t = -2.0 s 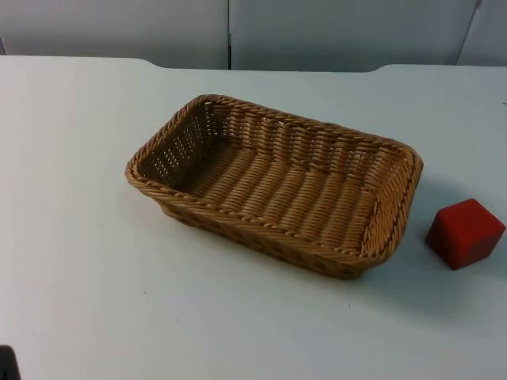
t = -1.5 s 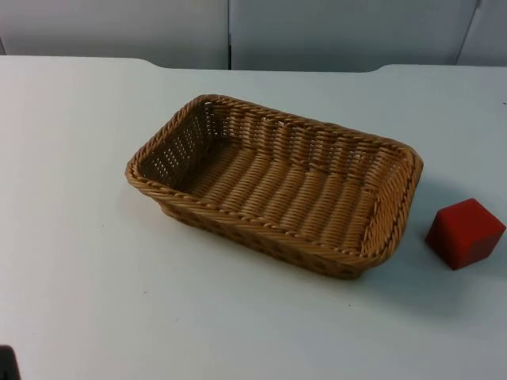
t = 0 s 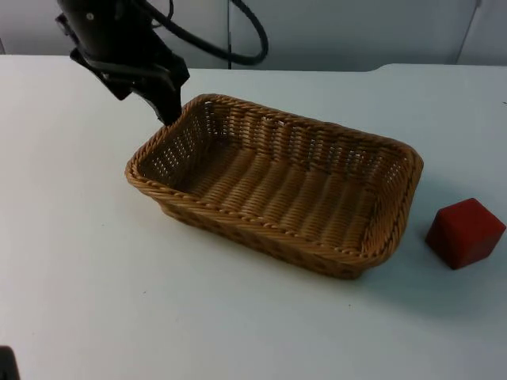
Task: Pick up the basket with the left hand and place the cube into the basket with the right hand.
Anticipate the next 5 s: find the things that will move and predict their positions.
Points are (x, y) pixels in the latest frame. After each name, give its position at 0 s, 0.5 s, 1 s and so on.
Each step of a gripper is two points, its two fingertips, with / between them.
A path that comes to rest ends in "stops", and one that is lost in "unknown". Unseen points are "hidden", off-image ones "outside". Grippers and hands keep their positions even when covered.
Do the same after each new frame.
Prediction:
brown wicker basket: (276, 185) (276, 185) (265, 184) (233, 142) (230, 123) (235, 112) (240, 100) stops
robot's left gripper: (135, 101)/(173, 123) (142, 143)/(177, 163) (161, 152)/(169, 155) (125, 125)/(134, 124) (90, 87)/(101, 85) (106, 90)/(117, 87) (114, 88)/(124, 84) (108, 90)/(119, 87) stops

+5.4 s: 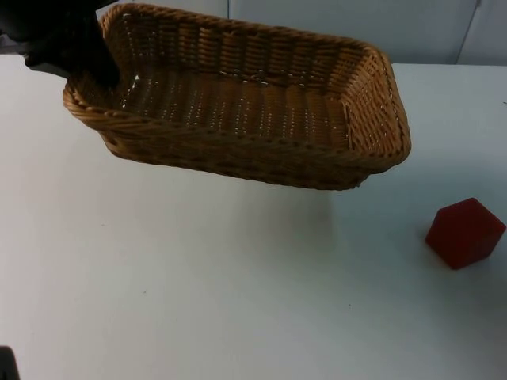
red cube: (465, 234) (465, 234) (465, 234) (464, 232) (462, 181) (435, 7) (293, 16) (287, 79) (283, 104) (281, 114) (281, 106)
robot's right gripper: outside outside outside (473, 278)/outside (475, 231)/(505, 218) outside (305, 40)/(335, 36) (285, 78)/(334, 58) outside outside outside

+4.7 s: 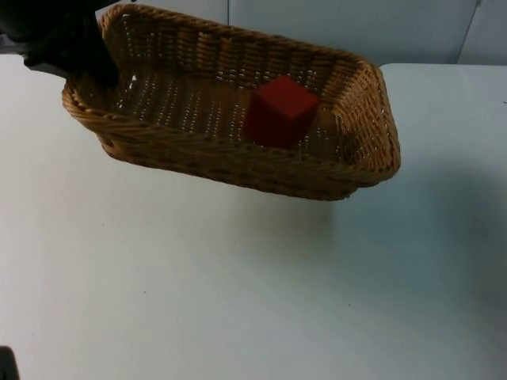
brown wicker basket: (231, 104) (233, 92) (262, 154) (279, 181) (263, 186) (238, 185) (223, 184) stops
red cube: (281, 113) (280, 101) (307, 163) (315, 184) (303, 188) (275, 189) (258, 190) stops
robot's left gripper: (107, 87)/(117, 83) (109, 77)/(119, 73) (144, 135)/(154, 132) (165, 179)/(176, 175) (96, 186)/(146, 187) (126, 16)/(130, 16) outside outside outside outside outside

